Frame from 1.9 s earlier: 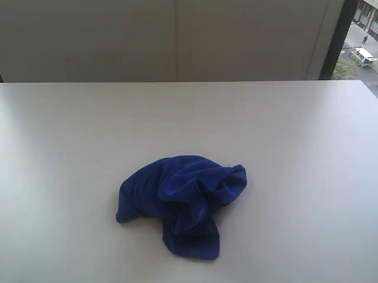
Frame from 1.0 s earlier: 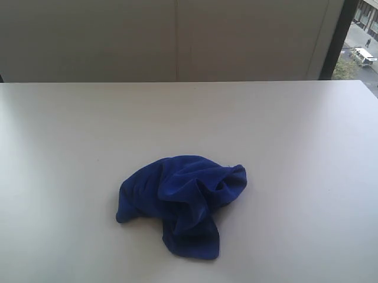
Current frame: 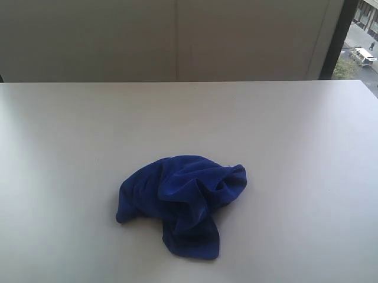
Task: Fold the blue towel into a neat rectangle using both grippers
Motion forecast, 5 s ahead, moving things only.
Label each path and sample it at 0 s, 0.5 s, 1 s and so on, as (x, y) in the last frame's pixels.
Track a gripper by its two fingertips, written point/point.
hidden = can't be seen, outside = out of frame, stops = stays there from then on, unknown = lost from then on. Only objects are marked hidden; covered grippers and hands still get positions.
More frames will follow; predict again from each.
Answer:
blue towel: (182, 199) (182, 199) (182, 199) (181, 199) (181, 199) (175, 187) (125, 160) (91, 147) (83, 143) (84, 157) (90, 179)
robot's left gripper: outside (51, 177)/(53, 179) (201, 247)/(203, 250) (211, 237)/(231, 267) (219, 250)/(224, 257) (180, 164)/(181, 167) (54, 48)/(56, 52) outside/(2, 2) outside outside (8, 36)/(10, 40)
robot's right gripper: outside outside outside outside outside outside outside outside outside (316, 166)/(316, 166) (210, 163)/(218, 144)

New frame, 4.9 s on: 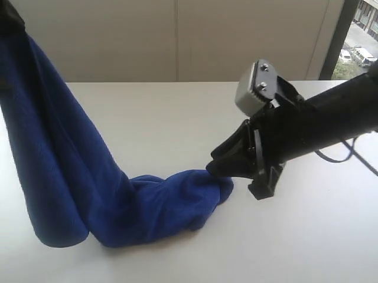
blue towel: (89, 172) (97, 209) (97, 209) (127, 215) (147, 220) (151, 221) (151, 225) stops
robot's left gripper: (4, 17)/(6, 22) (12, 117)/(14, 121) (12, 125)/(14, 129) outside outside outside outside stops
robot's right gripper: (212, 172)/(216, 159) (195, 169)/(204, 148) (205, 169)/(206, 167) (283, 109)/(283, 108) (257, 244)/(274, 208) outside/(315, 280) outside outside outside outside outside

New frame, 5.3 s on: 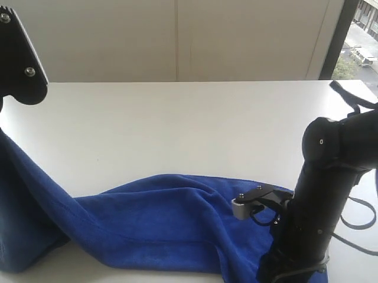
blue towel: (151, 225) (151, 226) (151, 225) (173, 222) (195, 219) (191, 216) (194, 246) (192, 222) (190, 204) (190, 214) (190, 214)
robot's left gripper: outside outside outside outside outside outside outside outside (26, 126)/(28, 128) (12, 115)/(40, 137) (23, 138)/(25, 139)
robot's right gripper: outside outside outside outside outside outside outside outside (343, 115)/(345, 114) (331, 134)/(362, 121) (314, 123)/(315, 123)

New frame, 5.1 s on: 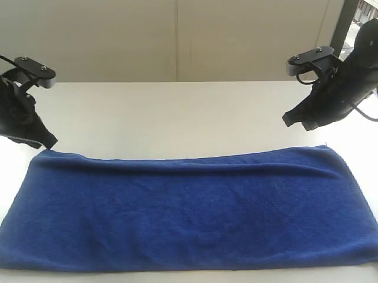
blue towel: (190, 214) (190, 214) (189, 210) (188, 203) stops
robot's left gripper: (36, 142)/(38, 143) (48, 153)/(49, 153) (54, 149)/(56, 149) (57, 143)/(58, 143) (42, 124)/(58, 131) (5, 193)/(7, 193) outside/(7, 234) outside/(11, 216) outside/(16, 228) (2, 234)/(29, 219) outside
robot's right gripper: (308, 126)/(308, 126) (311, 139)/(311, 139) (307, 150)/(307, 150) (307, 141)/(307, 141) (306, 117)/(326, 113) (346, 136)/(346, 136) (332, 186)/(332, 186) (330, 178)/(330, 178) stops

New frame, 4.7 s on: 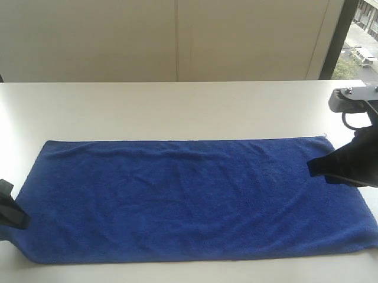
robot's left gripper: (2, 237)/(29, 222) outside (15, 209)/(17, 208) (17, 206)/(19, 205) (18, 205)/(20, 204) (25, 171)/(27, 170) outside outside (23, 171)/(26, 171) (83, 169)/(85, 170) (83, 167)/(85, 168)
robot's right gripper: (330, 177)/(330, 177) (331, 178)/(331, 178) (363, 228)/(363, 228) (369, 249)/(369, 249) outside outside (336, 161)/(337, 161) (343, 172)/(351, 172) (351, 183)/(370, 180) (349, 189)/(368, 187) (350, 188)/(367, 186)

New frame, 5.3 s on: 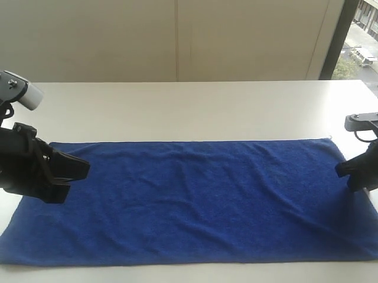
blue towel: (190, 204) (191, 203) (210, 204) (211, 204) (182, 204) (153, 203) (146, 204) (146, 204) (147, 204) (150, 204) (159, 206)
robot's left gripper: (83, 167)/(85, 167) (84, 166)/(86, 167) (84, 166)/(86, 167) (87, 162)/(89, 163) (92, 155)/(94, 156) (89, 150)/(91, 150) (58, 117)/(60, 117) (53, 121)/(55, 122) (54, 124)/(57, 125) stops
robot's right gripper: (350, 189)/(366, 188) (352, 191)/(363, 190) outside (343, 173)/(344, 173) (196, 152)/(197, 152) (119, 139)/(120, 139) (98, 148)/(105, 147) (155, 138)/(168, 131) (205, 188)/(205, 188) (216, 193)/(216, 193) (260, 203)/(260, 203)

